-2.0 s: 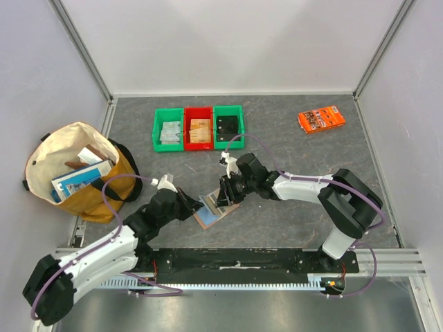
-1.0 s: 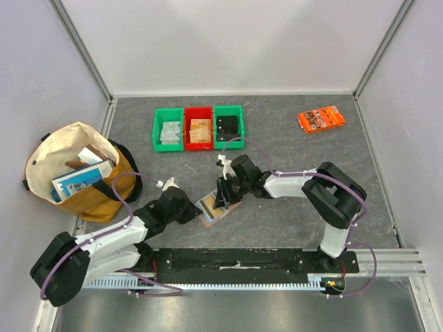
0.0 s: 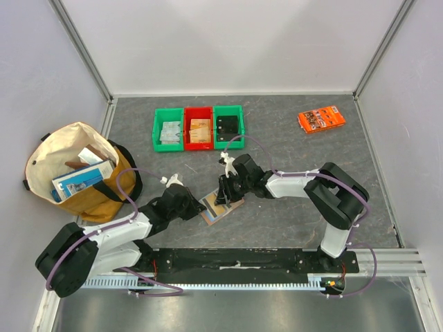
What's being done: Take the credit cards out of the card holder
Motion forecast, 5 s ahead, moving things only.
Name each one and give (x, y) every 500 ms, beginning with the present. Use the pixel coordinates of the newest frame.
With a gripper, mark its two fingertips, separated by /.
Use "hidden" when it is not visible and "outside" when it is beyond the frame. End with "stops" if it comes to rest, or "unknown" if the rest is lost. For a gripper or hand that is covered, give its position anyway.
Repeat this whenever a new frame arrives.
brown card holder with clear sleeves: (220, 205) (221, 205) (221, 205) (222, 206) (223, 206) (223, 206) (223, 206) (223, 206) (223, 206) (226, 203) (236, 192)
first gold credit card: (215, 205) (216, 204) (217, 204) (218, 204) (219, 205) (219, 205) (219, 205) (221, 204) (223, 203) (228, 199) (238, 189)
robot's left gripper: (205, 208)/(205, 208) (205, 207)/(205, 207) (206, 207)/(206, 207) (207, 206)/(208, 205) (211, 206)/(211, 206) (210, 207)/(210, 207) (211, 207)/(211, 207) (210, 207)/(210, 207) (211, 207)/(211, 207) (210, 208)/(210, 208) (208, 189)/(212, 189)
robot's right gripper: (216, 204)/(220, 202) (220, 202)/(223, 201) (222, 203)/(222, 203) (222, 203)/(222, 203) (223, 204)/(223, 204) (223, 203)/(223, 203) (223, 203)/(223, 203) (227, 200)/(227, 200) (224, 202)/(225, 202) (231, 196)/(231, 196) (241, 187)/(241, 187)

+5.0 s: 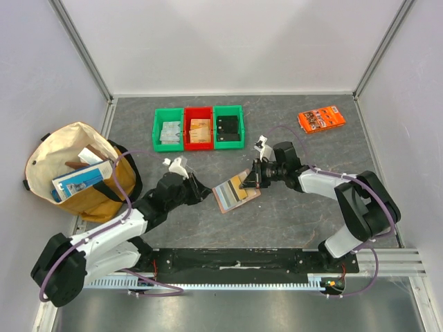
brown card holder with clear sleeves: (236, 192) (239, 198) (241, 198) (246, 196) (248, 196) (249, 196) (248, 196) stops
first gold credit card: (238, 188) (242, 196) (243, 194) (249, 192) (250, 193) (252, 191) (255, 188) (262, 173) (249, 169) (234, 174) (229, 175)
robot's left gripper: (208, 191)/(211, 190) (229, 191)/(232, 191) (229, 198)/(229, 198) (228, 197)/(228, 197) (227, 198)/(227, 198) (236, 195)/(236, 195) (240, 196)/(240, 196) (229, 188)/(236, 186) (217, 170)/(228, 160) (218, 171)/(227, 160) (224, 168)/(224, 168)
robot's right gripper: (241, 187)/(241, 187) (244, 194)/(244, 194) (246, 194)/(246, 194) (252, 191)/(252, 191) (253, 191)/(253, 191) (254, 190)/(254, 190) (258, 186)/(258, 186) (262, 172)/(262, 172) (252, 172)/(252, 172) (236, 176)/(236, 176) (231, 177)/(231, 177)

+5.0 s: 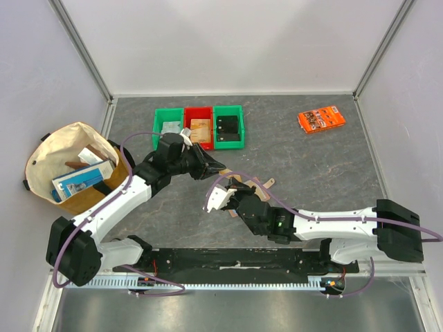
first gold credit card: (230, 175) (225, 171) (218, 162) (210, 149) (201, 136) (199, 131) stops
robot's left gripper: (223, 169)/(225, 167) (221, 165)/(221, 165) (210, 149)/(210, 149) (190, 123)/(190, 123) (197, 125)/(197, 125) (194, 131)/(201, 129) (184, 117)/(197, 114) (197, 163)/(209, 163) (194, 186)/(205, 185) (203, 189)/(214, 187) (214, 192)/(224, 191)
robot's right gripper: (231, 177)/(231, 177) (222, 187)/(238, 168) (245, 170)/(267, 160) (253, 172)/(274, 165) (254, 172)/(274, 165) (254, 175)/(274, 168) (252, 177)/(271, 169) (238, 197)/(252, 187) (237, 207)/(246, 197) (239, 204)/(244, 199) (241, 199)/(241, 199)

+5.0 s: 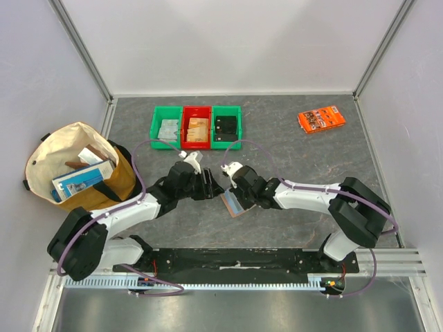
robot's left gripper: (213, 191)/(223, 190) (221, 190)/(231, 189) (225, 188)/(235, 186) (232, 192)/(240, 189) (247, 184)/(254, 181) (255, 190)/(261, 188) (247, 179)/(254, 177) (229, 189)/(236, 187) (227, 196)/(229, 195) stops
robot's right gripper: (241, 200)/(241, 200) (242, 196)/(242, 196) (239, 197)/(239, 197) (238, 197)/(239, 197) (255, 182)/(264, 180) (255, 179)/(262, 177) (249, 177)/(256, 176) (244, 189)/(250, 188) (241, 192)/(244, 191) stops

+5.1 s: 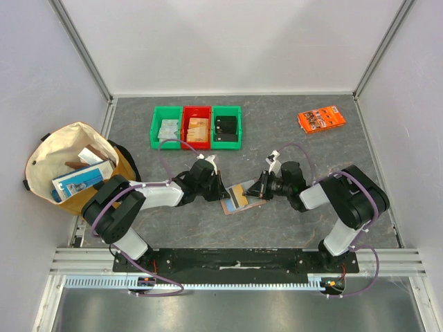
second gold credit card: (239, 196) (242, 196) (242, 196) (249, 188) (250, 180) (237, 174) (225, 176) (223, 178) (216, 167) (203, 154) (197, 135)
robot's left gripper: (229, 197)/(229, 197) (228, 197)/(228, 197) (228, 198)/(228, 198) (228, 198)/(228, 198) (216, 192)/(228, 190) (203, 167)/(216, 160) (211, 174)/(221, 165) (219, 171)/(219, 170) (216, 164)/(216, 164) (204, 152)/(204, 152) (192, 130)/(192, 130)
robot's right gripper: (244, 194)/(244, 194) (247, 193)/(247, 193) (243, 194)/(244, 195) (248, 191)/(248, 191) (256, 178)/(256, 178) (241, 176)/(241, 176) (229, 179)/(229, 179) (223, 180)/(223, 180) (224, 179)/(242, 163) (257, 157)/(277, 153) (259, 164)/(275, 162)

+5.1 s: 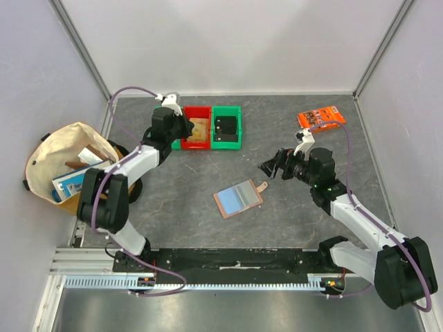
robot's left gripper: (193, 124)/(193, 124) (196, 123)/(196, 123) (194, 127)/(204, 125) (182, 113)/(196, 111) (212, 170)/(222, 171) (231, 194)/(235, 195) (229, 203)/(229, 203) (228, 204)/(228, 204) (229, 205)/(229, 205) (218, 201)/(220, 201) (221, 201)/(222, 201)
robot's right gripper: (259, 165)/(274, 162) (258, 165)/(273, 162) (257, 167)/(272, 164) (255, 173)/(269, 170) (247, 185)/(260, 182) (246, 192)/(256, 189) (248, 195)/(256, 193) (248, 196)/(254, 195) (238, 193)/(243, 192) (229, 205)/(234, 203) (233, 194)/(239, 191)

